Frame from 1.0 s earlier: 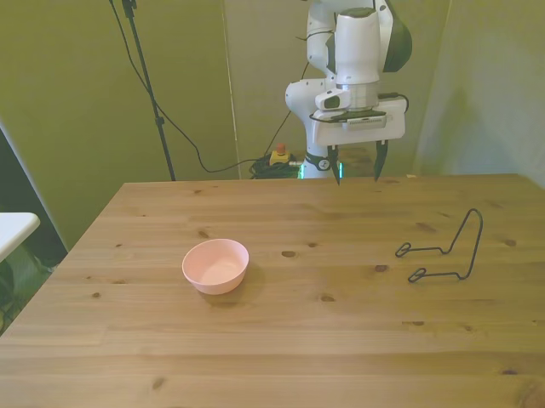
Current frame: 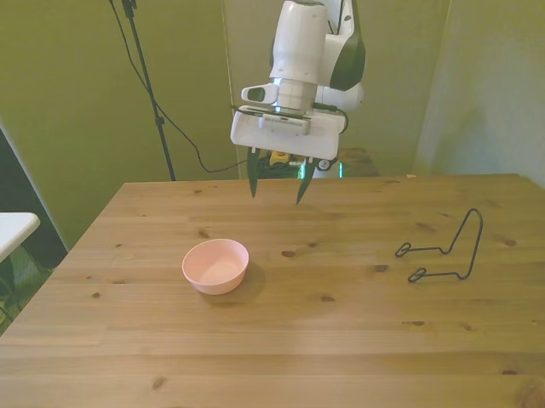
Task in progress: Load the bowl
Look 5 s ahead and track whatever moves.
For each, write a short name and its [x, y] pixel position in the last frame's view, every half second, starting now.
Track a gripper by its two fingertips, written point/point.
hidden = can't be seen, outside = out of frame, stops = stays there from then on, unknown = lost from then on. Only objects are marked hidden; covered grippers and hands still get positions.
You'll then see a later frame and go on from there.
pink bowl: [215, 266] [215, 266] [215, 266] [215, 266] [257, 255] [299, 243] [341, 232] [374, 225] [412, 206] [433, 215] [432, 219]
gripper: [256, 193]/[295, 201] [227, 237]/[267, 248] [218, 263]/[255, 276] [225, 267]/[255, 278] [238, 273]/[250, 277] [272, 273]/[273, 273] [370, 228]/[370, 228] [408, 212]/[408, 212] [441, 184]/[441, 184] [455, 194]/[455, 194] [450, 197]/[450, 197]

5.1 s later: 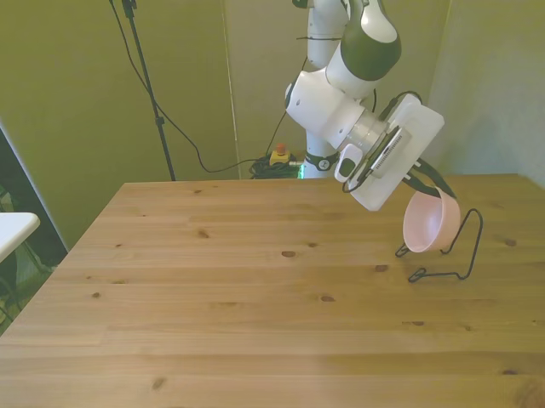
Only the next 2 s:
pink bowl: [432, 220] [441, 230] [444, 236] [444, 239] [444, 242]
gripper: [449, 199]/[449, 199] [461, 206]/[461, 206] [461, 213]/[461, 213] [460, 217]/[460, 217] [458, 220]/[460, 218]

